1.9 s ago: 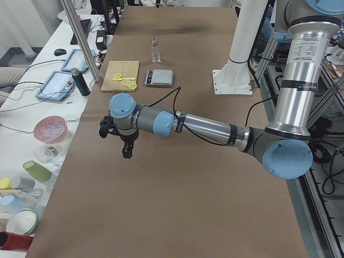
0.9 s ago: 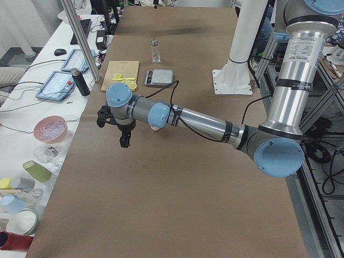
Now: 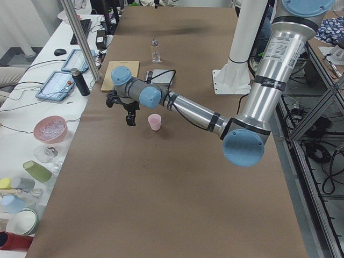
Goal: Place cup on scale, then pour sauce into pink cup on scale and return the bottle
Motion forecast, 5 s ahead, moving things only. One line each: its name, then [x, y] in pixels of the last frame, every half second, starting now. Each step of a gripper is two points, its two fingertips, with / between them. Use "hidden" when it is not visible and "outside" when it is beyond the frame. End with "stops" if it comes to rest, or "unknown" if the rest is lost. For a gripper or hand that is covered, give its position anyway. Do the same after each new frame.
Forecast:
pink cup: [155, 122] [155, 122] [155, 122] [155, 122] [155, 122] [155, 122] [155, 122] [155, 122] [155, 121] [155, 120] [154, 106]
robot's left gripper: [136, 124]/[140, 110] [140, 124]/[145, 111] [141, 127]/[146, 115] [141, 126]/[146, 114] [143, 126]/[148, 114] [146, 131]/[151, 119] [147, 133]/[152, 121] [148, 132]/[152, 122] [151, 130]/[153, 125] [152, 124]/[152, 124] [152, 112]/[152, 112]
robot's right gripper: [156, 9]/[155, 4] [156, 9]/[155, 4] [160, 11]/[158, 7] [167, 15]/[163, 11] [169, 18]/[162, 15] [170, 22]/[163, 19] [169, 24]/[161, 21] [167, 26]/[160, 23] stops

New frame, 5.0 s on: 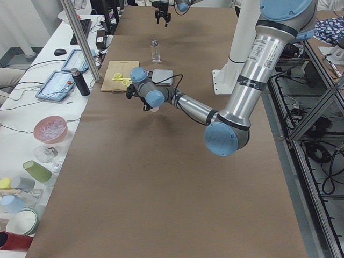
pink cup: [154, 104] [159, 87] [162, 73] [164, 69] [165, 68] [164, 70] [163, 70] stops
robot's left gripper: [152, 110]/[152, 110] [156, 89]/[156, 89] [162, 77]/[162, 76] [165, 73]/[165, 73] [165, 72]/[165, 72] [164, 73]/[164, 73] [161, 74]/[161, 74] [160, 74]/[160, 73] [160, 75]/[161, 69] [160, 75]/[161, 65] [153, 82]/[155, 71]
robot's right gripper: [166, 28]/[159, 25] [166, 29]/[158, 26] [166, 29]/[158, 27] [166, 30]/[159, 28] [167, 31]/[159, 29] [167, 31]/[159, 29] [167, 31]/[159, 29] [167, 32]/[159, 29] [167, 32]/[159, 29] [168, 32]/[160, 30] [167, 34]/[159, 32]

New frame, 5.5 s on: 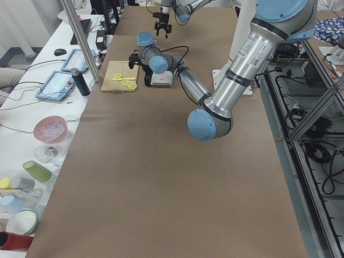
robot's left gripper: [148, 88]/[150, 76] [140, 93]/[143, 81] [136, 111]/[141, 98] [133, 129]/[139, 115] stops
robot's right gripper: [166, 40]/[158, 38] [164, 40]/[156, 38] [164, 44]/[157, 41] [166, 48]/[159, 45] [165, 50]/[158, 46] [162, 49]/[155, 45] [162, 50]/[155, 46] [162, 51]/[155, 47] [162, 52]/[155, 47] stops

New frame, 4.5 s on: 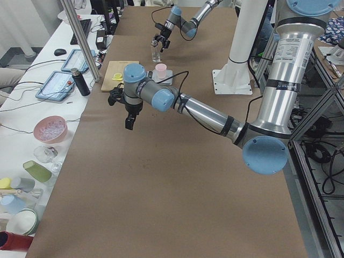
clear glass sauce bottle: [155, 52] [155, 52] [155, 52] [155, 52] [155, 52] [155, 51] [153, 50] [152, 48] [154, 46] [160, 44] [164, 43]
robot's left gripper: [131, 129]/[137, 115] [131, 129]/[137, 116] [131, 129]/[137, 116] [131, 130]/[137, 116] [131, 130]/[137, 116] [131, 130]/[137, 116] [131, 130]/[137, 116] [131, 132]/[137, 118] [130, 140]/[137, 126] [128, 152]/[136, 136] [129, 158]/[136, 142]
robot's right gripper: [161, 53]/[154, 48] [160, 53]/[154, 49] [159, 53]/[153, 49] [158, 53]/[152, 49] [156, 53]/[152, 50] [156, 53]/[151, 49] [153, 52]/[149, 49] [152, 50]/[148, 46] [155, 49]/[151, 44] [160, 48]/[156, 42] [164, 48]/[160, 42]

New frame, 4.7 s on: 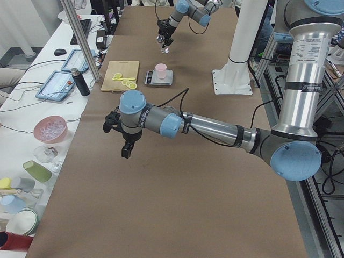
robot's left gripper: [128, 156]/[135, 139] [130, 162]/[137, 145] [131, 167]/[137, 150] [131, 170]/[137, 153] [131, 171]/[137, 153] [131, 172]/[137, 154] [132, 173]/[138, 155] stops

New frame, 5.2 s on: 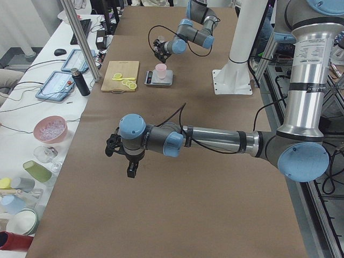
clear glass sauce bottle: [161, 48] [160, 48] [159, 48] [158, 49] [158, 50] [156, 51] [151, 46] [146, 42] [144, 38] [147, 35] [150, 32]
robot's left gripper: [134, 174]/[139, 156] [134, 175]/[139, 157] [135, 176]/[139, 158] [134, 175]/[138, 157] [134, 175]/[138, 156] [133, 174]/[137, 155] [131, 171]/[136, 153] [130, 169]/[134, 151] [128, 167]/[133, 150] stops
robot's right gripper: [161, 51]/[154, 46] [158, 50]/[152, 45] [158, 50]/[152, 45] [158, 50]/[152, 45] [158, 50]/[152, 45] [156, 52]/[151, 46] [151, 53]/[146, 46] [146, 51]/[141, 45] [144, 41]/[139, 34] [146, 35]/[143, 29] [150, 36]/[147, 31]

